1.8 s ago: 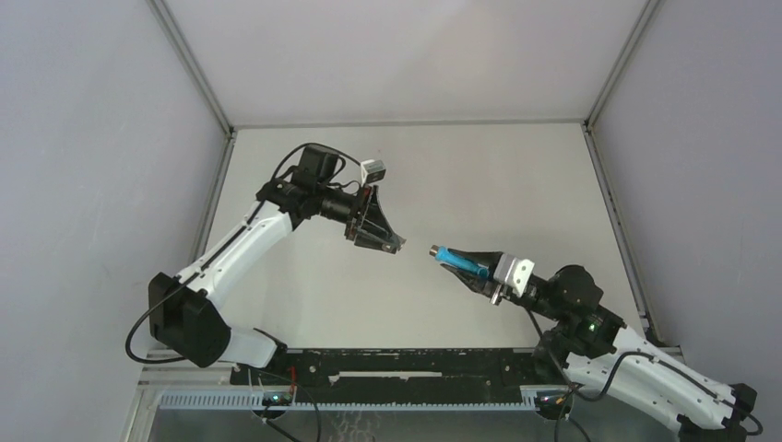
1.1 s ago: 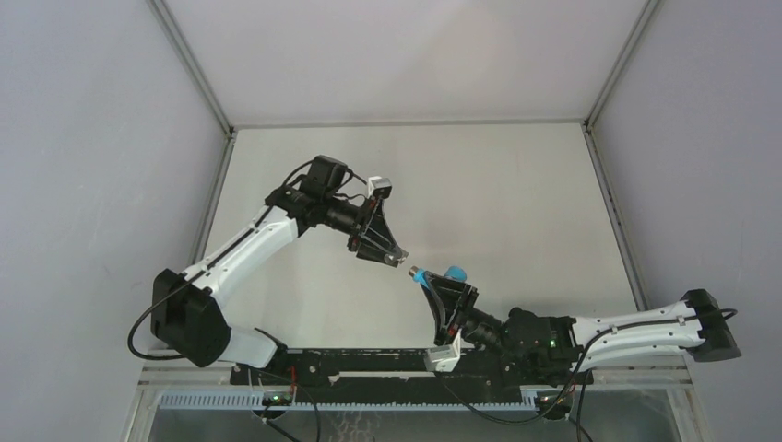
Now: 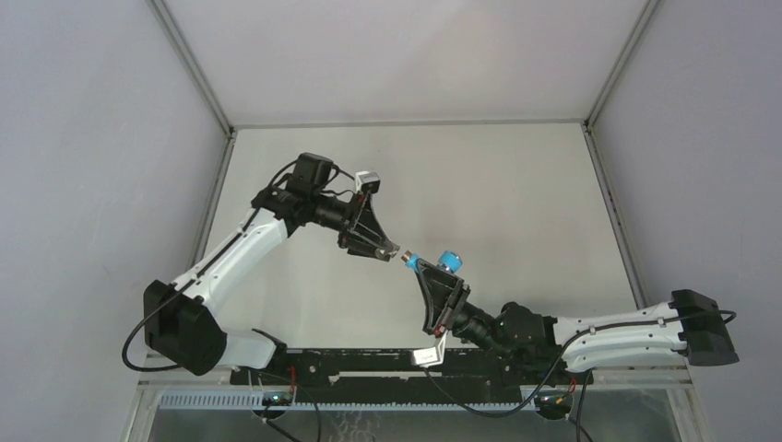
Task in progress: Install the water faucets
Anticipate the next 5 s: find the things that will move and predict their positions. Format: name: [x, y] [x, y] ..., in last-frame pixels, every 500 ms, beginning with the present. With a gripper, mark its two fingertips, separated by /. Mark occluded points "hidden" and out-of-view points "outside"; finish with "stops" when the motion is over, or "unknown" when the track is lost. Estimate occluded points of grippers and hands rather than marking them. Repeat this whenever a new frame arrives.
blue plastic faucet: [431, 269] [417, 262] [413, 264] [415, 265] [415, 267] [410, 270] [409, 270] [409, 271] [407, 268] [409, 267] [416, 256]
robot's left gripper: [390, 256]/[392, 249] [377, 247]/[379, 240] [379, 252]/[380, 246] [379, 257]/[380, 251] [379, 261]/[380, 255] [379, 261]/[380, 256] [378, 261]/[380, 256] [379, 261]/[380, 256] [379, 254]/[380, 251] [382, 249]/[382, 245] [388, 242]/[387, 240]
robot's right gripper: [415, 265]/[416, 262] [399, 254]/[399, 252] [396, 263]/[396, 261] [398, 262]/[398, 260] [397, 264]/[397, 262] [394, 267]/[394, 265] [393, 268]/[394, 266] [393, 268]/[395, 264] [390, 264]/[395, 257] [392, 260]/[398, 250] [398, 254]/[404, 243]

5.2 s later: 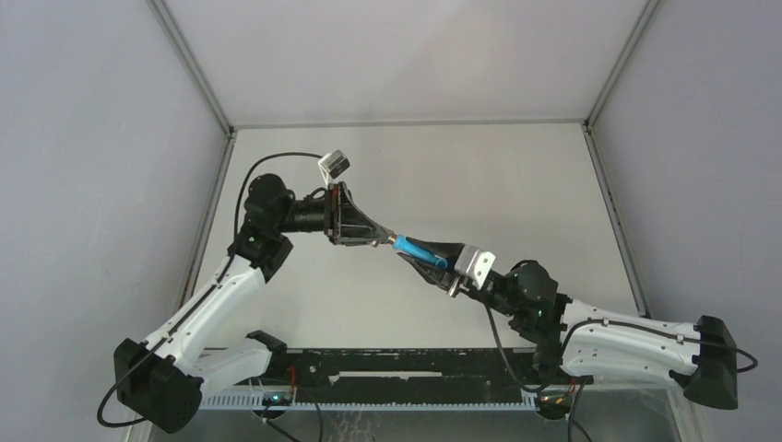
blue plastic faucet: [419, 252] [418, 244] [418, 237] [411, 236] [417, 236] [426, 247] stops
metal pipe fitting: [381, 237] [382, 231] [378, 226] [370, 226] [375, 232] [384, 250] [386, 250] [385, 249] [388, 253] stops
robot's left gripper: [389, 238]/[388, 236] [389, 233]/[388, 232] [386, 224]/[386, 224] [378, 226]/[378, 230] [383, 233]/[385, 240] [391, 250]/[394, 260] [385, 241]/[390, 251] [377, 240]/[380, 248] [382, 247]/[386, 256] [389, 250]/[392, 259] [388, 250]/[392, 260]
robot's right gripper: [399, 249]/[405, 238] [400, 243]/[404, 233] [396, 233]/[398, 227] [391, 232]/[390, 230] [396, 232]/[396, 234] [404, 242]/[404, 246] [402, 238]/[403, 244] [398, 239]/[401, 249] [399, 235]/[404, 254] [402, 239]/[408, 261] [409, 239]/[414, 261]

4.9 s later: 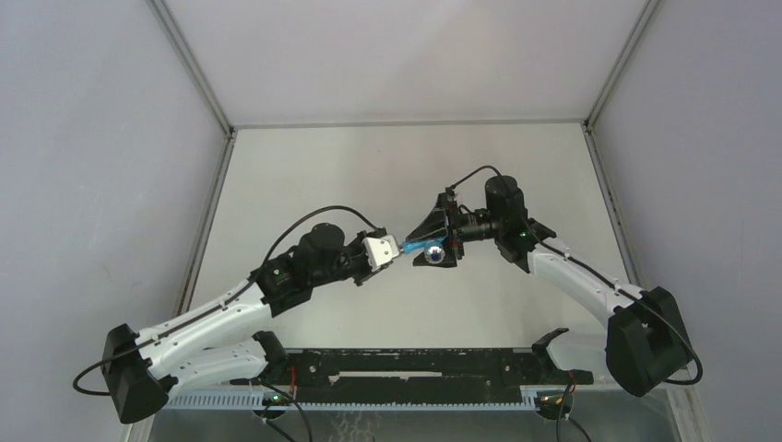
metal pipe fitting: [389, 254] [389, 258] [391, 268] [392, 264] [390, 248] [392, 241] [391, 239] [386, 242] [380, 244] [374, 249] [377, 241]
robot's left gripper: [388, 251]/[392, 260] [387, 254]/[390, 263] [389, 268]/[391, 278] [390, 261]/[392, 270] [391, 258]/[392, 263] [394, 254]/[394, 255] [393, 254]/[393, 255] [391, 256]/[391, 257] [385, 254]/[386, 258] [379, 250]/[381, 259] [382, 242]/[386, 251]
robot's right gripper: [407, 240]/[413, 261] [414, 240]/[418, 260] [416, 226]/[421, 246] [444, 216]/[452, 217] [456, 264]/[478, 222] [437, 269]/[452, 227] [431, 246]/[439, 226] [431, 245]/[434, 234] [429, 262]/[429, 254] [420, 262]/[419, 263] [423, 237]/[419, 254]

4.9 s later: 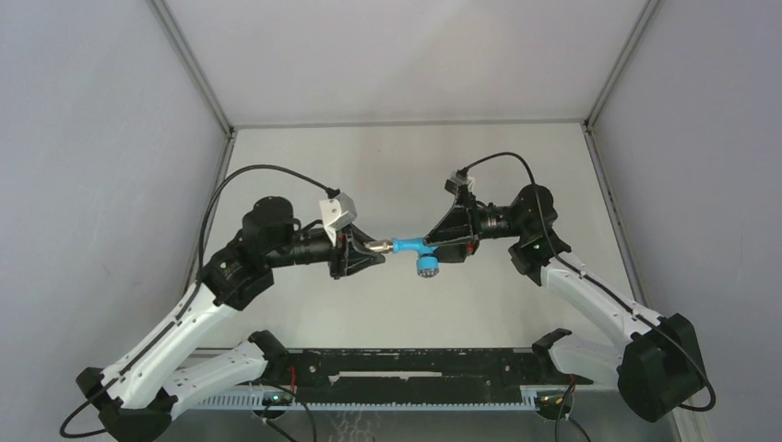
blue plastic faucet: [418, 252] [413, 227] [417, 231] [420, 235] [420, 239] [416, 238] [416, 234] [416, 233] [415, 228] [410, 227] [396, 223]
metal pipe fitting: [379, 247] [374, 227] [378, 226] [383, 229] [383, 232] [379, 234] [376, 237] [376, 247] [380, 244] [377, 245] [365, 237]
robot's left gripper: [382, 246]/[385, 255] [379, 231]/[382, 237] [382, 234]/[384, 234] [386, 240]/[388, 237] [386, 241]/[387, 238] [383, 243]/[384, 241] [381, 241]/[381, 244] [381, 250]/[383, 262] [381, 238]/[384, 249] [380, 237]/[382, 246] [361, 234]/[367, 244]
robot's right gripper: [422, 242]/[418, 258] [437, 234]/[439, 244] [451, 250]/[469, 222] [436, 257]/[456, 219] [419, 252]/[428, 229] [413, 249]/[415, 239] [414, 245]/[414, 243] [419, 241]/[418, 243] [417, 227]/[416, 232] [422, 211]/[420, 233] [460, 192]/[466, 196]

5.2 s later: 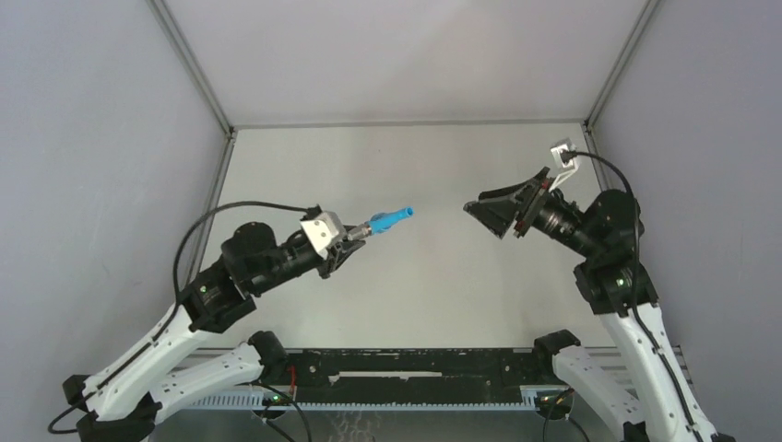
blue plastic faucet: [389, 220] [400, 211] [409, 219] [412, 226] [412, 230] [410, 228] [406, 224] [398, 219] [391, 220] [387, 218] [385, 201]
metal pipe fitting: [358, 232] [364, 213] [373, 210] [377, 217] [376, 220] [371, 225] [365, 232] [357, 239] [355, 239] [353, 229] [350, 207]
robot's left gripper: [359, 229]/[365, 238] [365, 210]/[371, 216] [376, 212]/[379, 211] [381, 223]/[382, 221] [381, 224]/[382, 222] [380, 231]/[382, 231] [371, 235]/[374, 241] [365, 232]/[370, 242] [358, 232]/[362, 243] [355, 233]/[361, 243] [354, 209]/[360, 215]
robot's right gripper: [465, 203]/[478, 194] [433, 257]/[457, 220] [416, 243]/[430, 219] [409, 234]/[419, 215] [409, 231]/[416, 221] [409, 242]/[416, 223] [415, 226]/[415, 220] [405, 215]/[404, 216] [398, 208]/[396, 221] [419, 208]/[422, 224] [433, 234]/[455, 208]

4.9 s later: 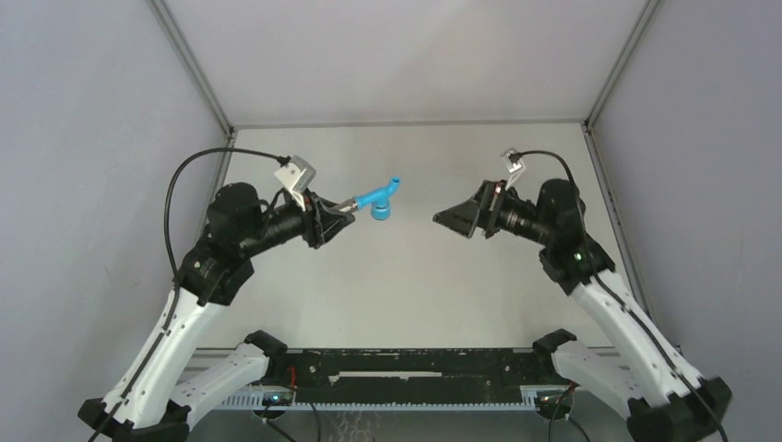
blue plastic faucet: [379, 199] [402, 207] [411, 219] [410, 222] [407, 229] [406, 232] [397, 231] [390, 227] [391, 229] [392, 231] [393, 239]
metal pipe fitting: [345, 208] [365, 206] [373, 214] [373, 218] [371, 225] [369, 228] [362, 231] [353, 233] [356, 234] stops
robot's left gripper: [348, 210]/[354, 216] [364, 208]/[369, 212] [379, 222]/[382, 223] [376, 226]/[379, 227] [374, 233]/[378, 236] [371, 238]/[375, 242] [364, 234]/[368, 239] [356, 231]/[361, 240] [357, 230]/[362, 239] stops
robot's right gripper: [434, 216]/[450, 213] [416, 257]/[442, 221] [408, 244]/[429, 221] [407, 234]/[416, 222] [406, 247]/[415, 228] [407, 248]/[416, 228] [400, 242]/[408, 223] [397, 228]/[405, 213] [413, 221]/[425, 204] [417, 219]/[417, 219] [404, 221]/[408, 215]

